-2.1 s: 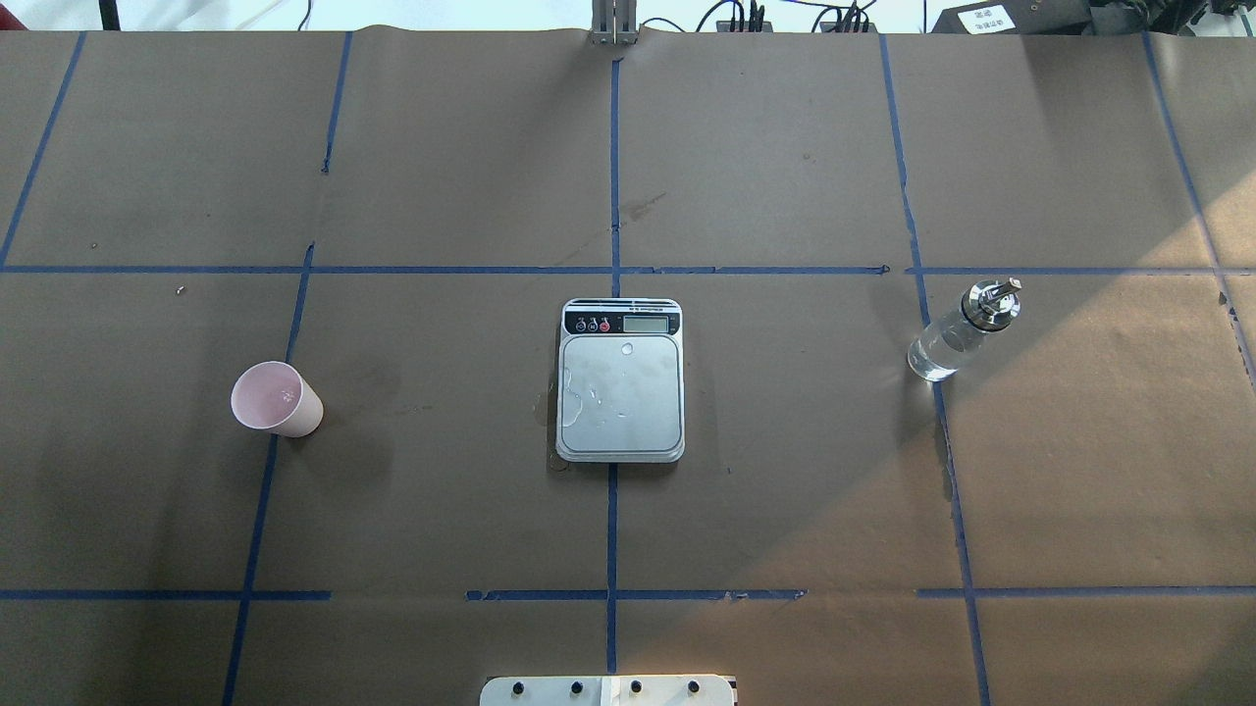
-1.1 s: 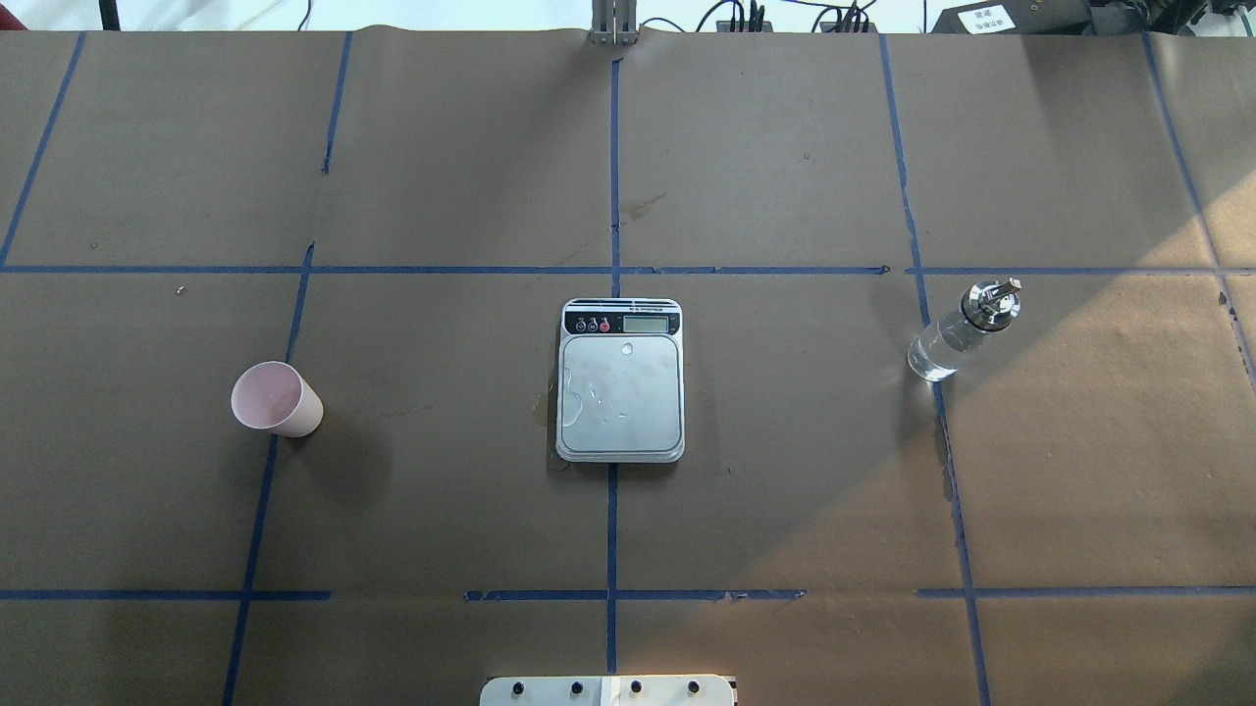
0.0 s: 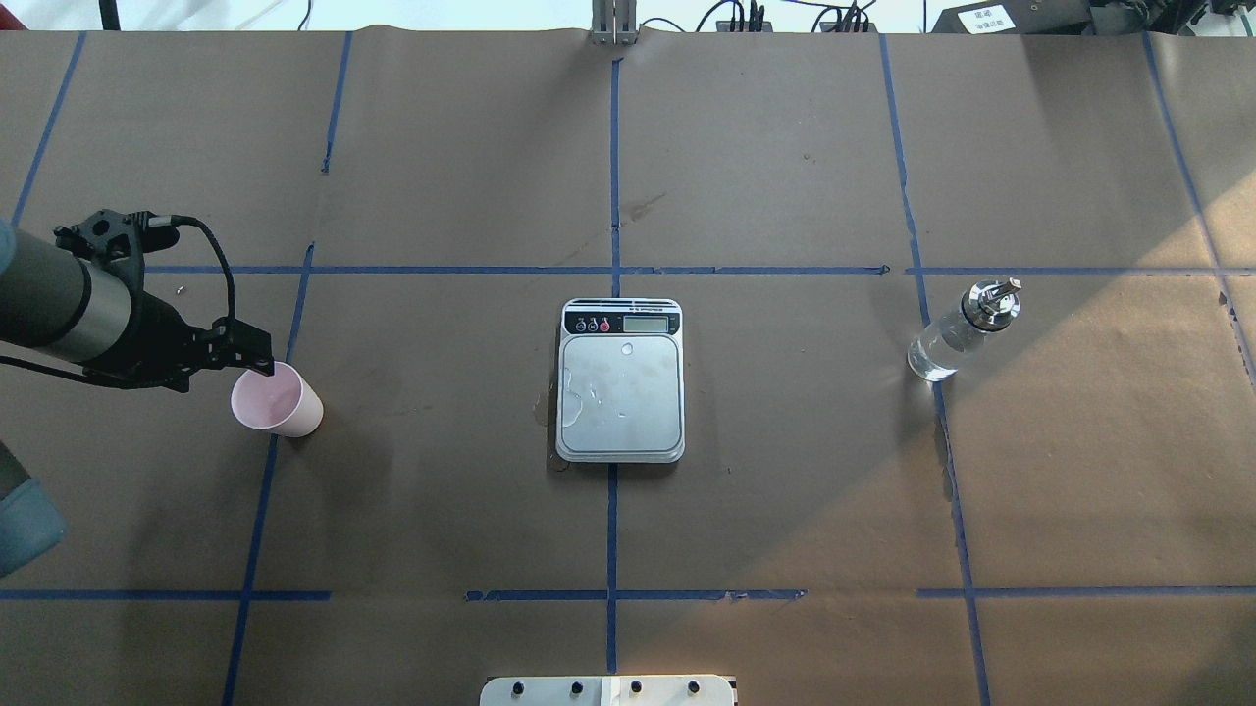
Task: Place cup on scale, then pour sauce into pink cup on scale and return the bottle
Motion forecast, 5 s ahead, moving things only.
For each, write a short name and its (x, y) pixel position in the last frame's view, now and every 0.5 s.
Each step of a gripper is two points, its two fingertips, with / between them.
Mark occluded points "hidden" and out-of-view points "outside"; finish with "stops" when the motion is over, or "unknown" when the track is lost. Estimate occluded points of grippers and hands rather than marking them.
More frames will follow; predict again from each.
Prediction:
pink cup: (277, 400) (277, 400) (277, 404) (277, 408) (273, 392) (382, 324) (486, 308) (551, 337) (616, 365) stops
robot's left gripper: (187, 378)/(266, 364) (186, 400)/(264, 386) (189, 410)/(264, 397) (223, 416)/(256, 411) (237, 396)/(240, 395) (318, 295)/(321, 294) (526, 335)/(529, 333) (585, 366)/(587, 365) (585, 386)/(596, 380) (525, 376)/(600, 341) (369, 239)/(464, 211)
robot's right gripper: outside outside outside outside outside outside outside outside outside outside (1144, 287)/(1233, 306)

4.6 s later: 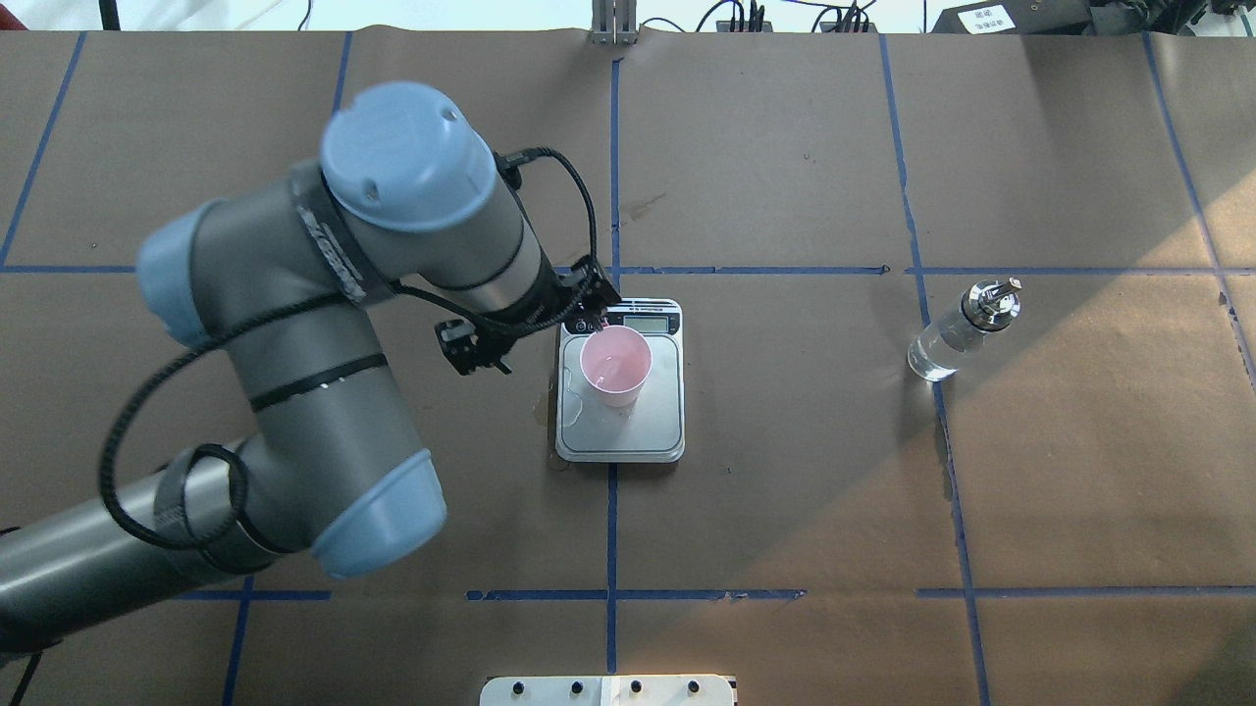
clear glass bottle with metal spout: (962, 331) (962, 331) (962, 331) (962, 331) (962, 331) (962, 331) (961, 330) (958, 328) (956, 324) (942, 298) (891, 268)
robot's left gripper: (510, 359)/(590, 323) (334, 222)/(430, 198) (58, 144)/(159, 162) outside outside stops
robot's right gripper: outside (1118, 300)/(1209, 320) (1012, 363)/(1101, 377) (980, 365)/(1066, 368) (960, 366)/(1039, 361) (932, 364)/(1007, 355) (909, 361)/(984, 349) (913, 341)/(988, 327) (911, 328)/(985, 315) (906, 301)/(959, 289) (850, 267)/(908, 251)

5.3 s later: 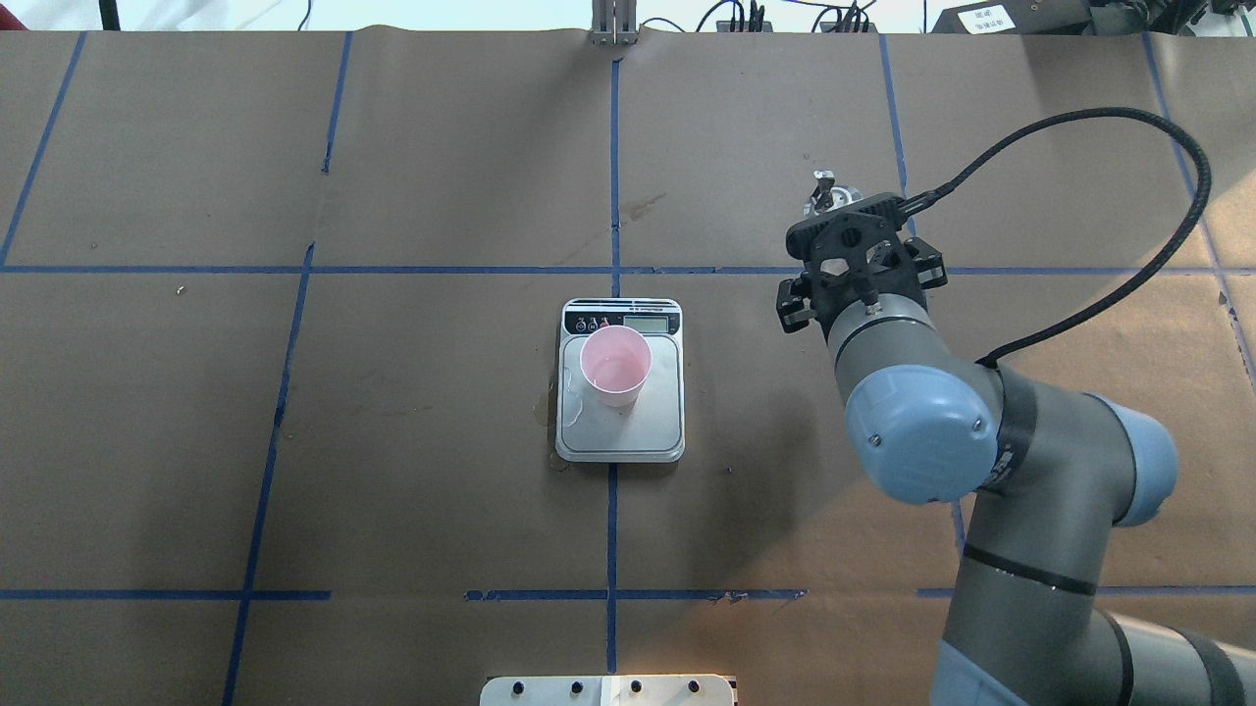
clear glass bottle with metal spout: (848, 251) (800, 289) (800, 295) (801, 291) (792, 278) (789, 258) (779, 253) (769, 284) (758, 310) (809, 317) (899, 310)
robot's right gripper: (812, 269)/(871, 248) (788, 301)/(831, 263) (798, 305)/(824, 267) (793, 297)/(804, 259) (792, 281)/(790, 243) (796, 260)/(787, 222) (785, 254)/(779, 215) (769, 285)/(780, 247) (734, 313)/(768, 278) (778, 320)/(830, 293) (862, 307)/(915, 295)

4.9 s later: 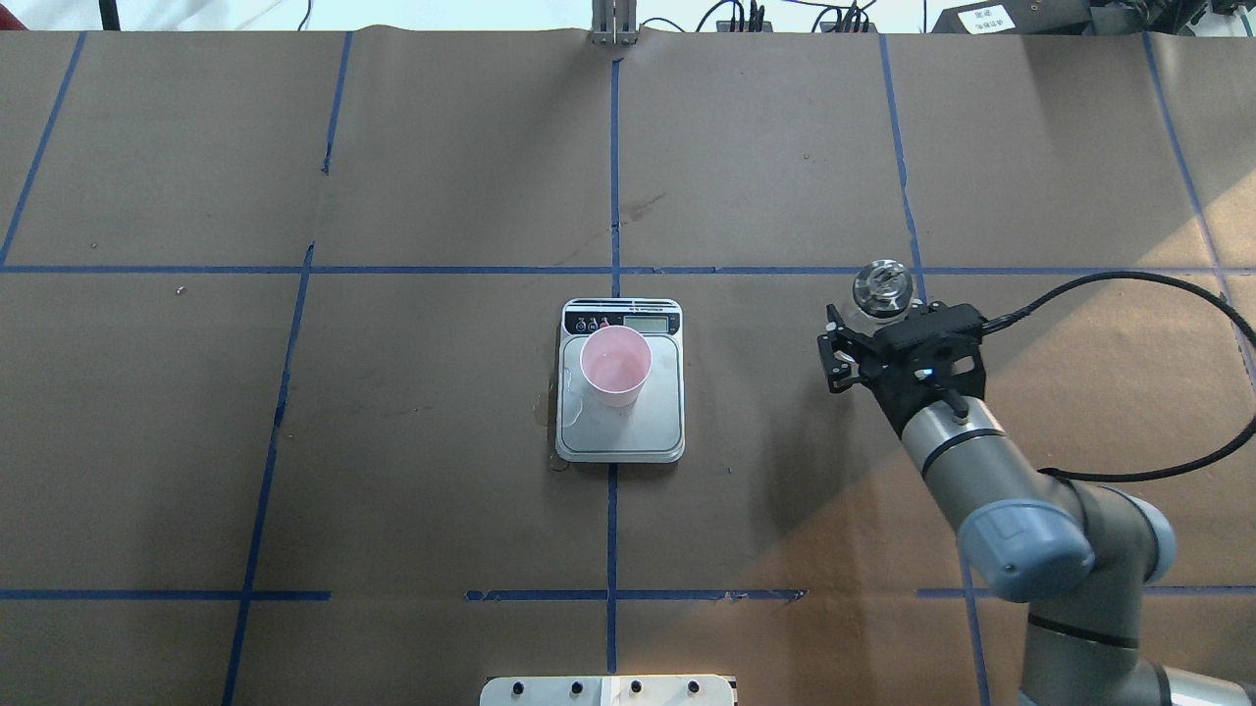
clear glass bottle with metal spout: (879, 314) (950, 302) (981, 312) (978, 315) (971, 320) (965, 326) stops
robot's right gripper: (832, 309)/(887, 292) (923, 300)/(974, 294) (941, 307)/(990, 309) (938, 308)/(986, 310) (932, 314)/(990, 315) (918, 319)/(988, 320) (925, 358)/(1001, 356) (953, 422)/(1035, 418) (1010, 445)/(1103, 443) (1161, 387)/outside outside

